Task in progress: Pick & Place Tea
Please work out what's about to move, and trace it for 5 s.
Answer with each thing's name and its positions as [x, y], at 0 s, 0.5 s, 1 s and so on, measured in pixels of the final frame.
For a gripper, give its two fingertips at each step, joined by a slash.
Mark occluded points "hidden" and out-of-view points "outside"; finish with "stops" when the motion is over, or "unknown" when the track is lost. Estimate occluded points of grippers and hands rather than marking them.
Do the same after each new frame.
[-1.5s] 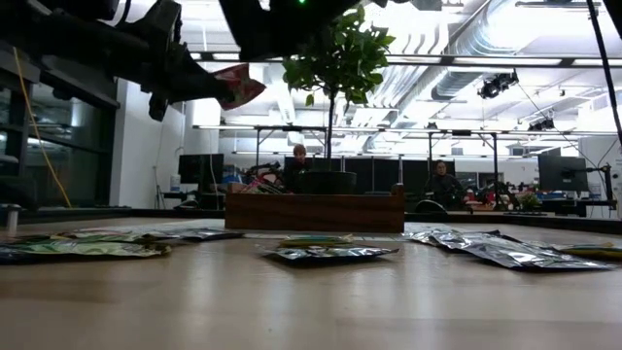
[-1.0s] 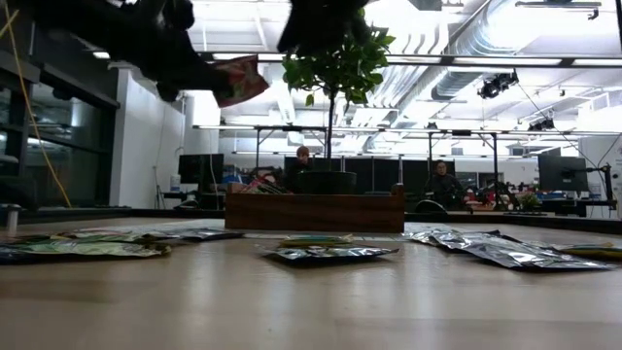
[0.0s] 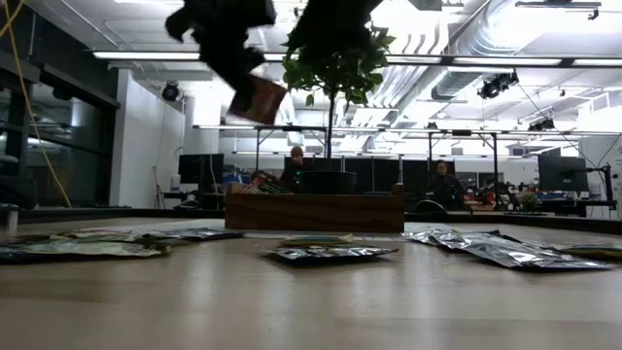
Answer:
red tea packet: [259, 100] [262, 94] [266, 88] [270, 83] [267, 72] [246, 30] hidden hidden hidden hidden hidden
robot's left gripper: [252, 86]/[252, 86] [260, 72]/[260, 72] [261, 70]/[261, 70] [255, 71]/[255, 71] [237, 41]/[236, 40] [213, 9]/[212, 7] outside outside outside outside outside
robot's right gripper: [288, 54]/[299, 65] [268, 56]/[280, 69] [271, 73]/[275, 77] [279, 81]/[279, 81] [275, 73]/[275, 73] [248, 17]/[248, 17] outside outside outside outside outside/[298, 12]

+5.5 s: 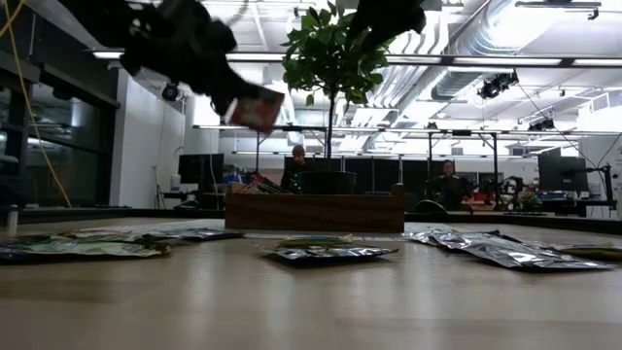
red tea packet: [256, 109] [271, 161] [270, 171] [267, 184] [266, 192] stops
robot's left gripper: [260, 87]/[260, 87] [275, 133]/[275, 133] [275, 145]/[275, 145] [274, 154]/[274, 154] [277, 165]/[277, 165] [286, 156]/[287, 150] [264, 144]/[262, 139] [212, 91]/[207, 84] [159, 97]/[154, 88] [124, 115]/[116, 105] [78, 145]/[70, 136]
robot's right gripper: [351, 42]/[364, 52] [416, 68]/[429, 72] [445, 92]/[459, 108] [444, 93]/[459, 109] [444, 93]/[458, 109] [444, 94]/[458, 109] [446, 94]/[459, 110] [436, 79]/[447, 100] [413, 55]/[421, 81] [343, 58]/[353, 84] [229, 58]/[243, 81]

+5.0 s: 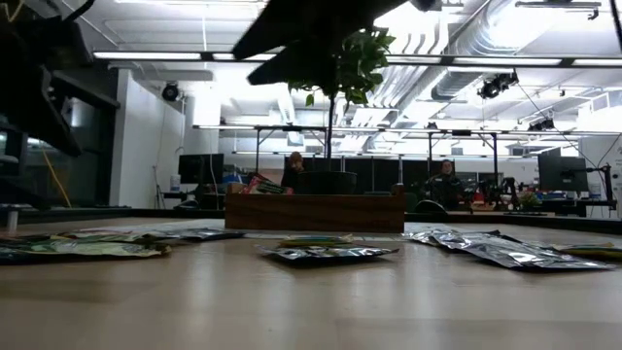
red tea packet: [73, 235] [73, 235] [73, 235] [73, 235] [73, 235] [73, 235] [71, 234] [70, 232] [57, 234] [49, 234] [47, 235]
pale green tea packet: [131, 238] [131, 238] [131, 238] [131, 238] [131, 238] [131, 238] [132, 238] [133, 238] [140, 239] [146, 239] [146, 239]
robot's left gripper: [78, 145]/[70, 136] [73, 144]/[66, 135] [73, 144]/[68, 135] [73, 144]/[68, 135] [73, 144]/[68, 135] [72, 144]/[67, 135] [72, 144]/[67, 135] [71, 142]/[68, 130] [51, 167]/[56, 155] [41, 219]/[47, 196] [26, 226]/[36, 177]
robot's right gripper: [229, 58]/[243, 81] [147, 95]/[168, 114] [119, 150]/[127, 155] [116, 160]/[116, 160] [73, 159]/[73, 159] [99, 214]/[99, 214] [121, 236]/[121, 236] [149, 260]/[149, 260] [145, 268]/[145, 268] stops

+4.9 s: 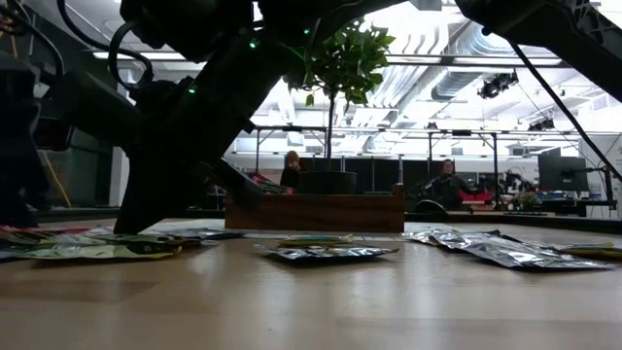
red tea packet: [48, 234] [42, 236] [40, 236] [40, 235] [41, 231] [53, 227] [74, 214] [98, 200] [100, 183] [101, 182] [108, 177]
yellow-green tea packet: [99, 251] [100, 251] [100, 251] [100, 251] [100, 251] [97, 251] [91, 251] [84, 252] stops
pale green tea packet: [146, 239] [146, 239] [146, 239] [146, 239] [147, 239] [156, 240] [170, 242] [184, 244] stops
robot's left gripper: [28, 228]/[38, 182] [15, 227]/[24, 181] [27, 235]/[39, 185] [31, 231]/[41, 191] [34, 213]/[35, 211] [42, 214]/[42, 214] [47, 208]/[47, 208] [76, 180]/[76, 180] [73, 161]/[73, 161] [77, 161]/[77, 161] [87, 152]/[87, 152]
robot's right gripper: [142, 270]/[142, 270] [132, 264]/[132, 264] [130, 260]/[131, 260] [131, 260]/[131, 260] [132, 260]/[132, 260] [131, 241]/[132, 242] [123, 159]/[130, 163] [115, 141]/[143, 166] [122, 144]/[148, 168] [121, 131]/[142, 158] [127, 141]/[136, 151]

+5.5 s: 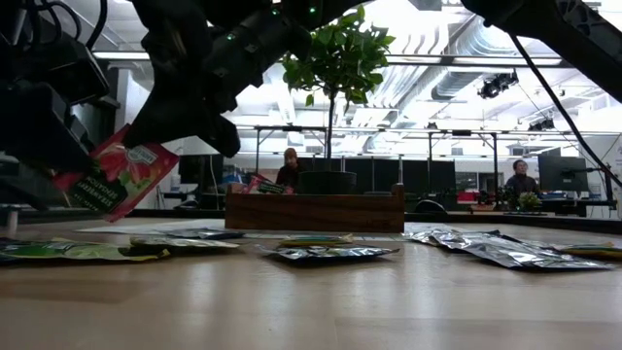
red tea packet: [116, 173] [167, 151] [224, 78] hidden hidden hidden hidden hidden hidden hidden [268, 0]
robot's left gripper: [96, 154]/[96, 153] [120, 134]/[107, 116] [139, 115]/[131, 98] [169, 54]/[164, 34] outside outside outside outside outside outside outside
robot's right gripper: [130, 143]/[130, 144] [175, 124]/[175, 124] [231, 61]/[231, 62] [291, 6]/[291, 6] outside outside outside outside outside outside outside

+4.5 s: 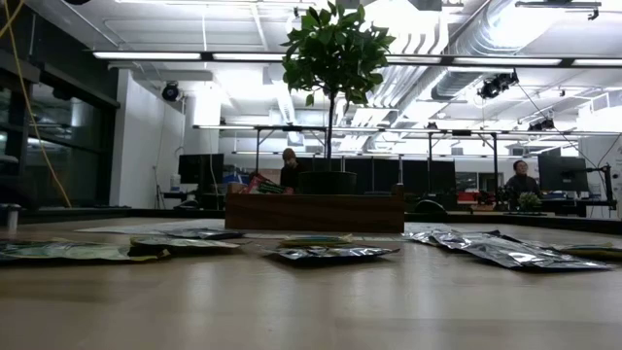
red tea packet: hidden [268, 0] [272, 51] [275, 131] [271, 161] [268, 175] [268, 184] [267, 193] stops
robot's left gripper: outside outside [268, 25]/[268, 25] [281, 110]/[281, 110] [277, 145]/[277, 145] [276, 145]/[276, 145] [277, 145]/[278, 143] [279, 141]/[280, 136] [239, 115]/[236, 110] [183, 118]/[173, 106] [151, 129]/[145, 126]
robot's right gripper: outside outside outside outside outside outside outside outside outside [355, 31]/[363, 57] [280, 71]/[298, 100]

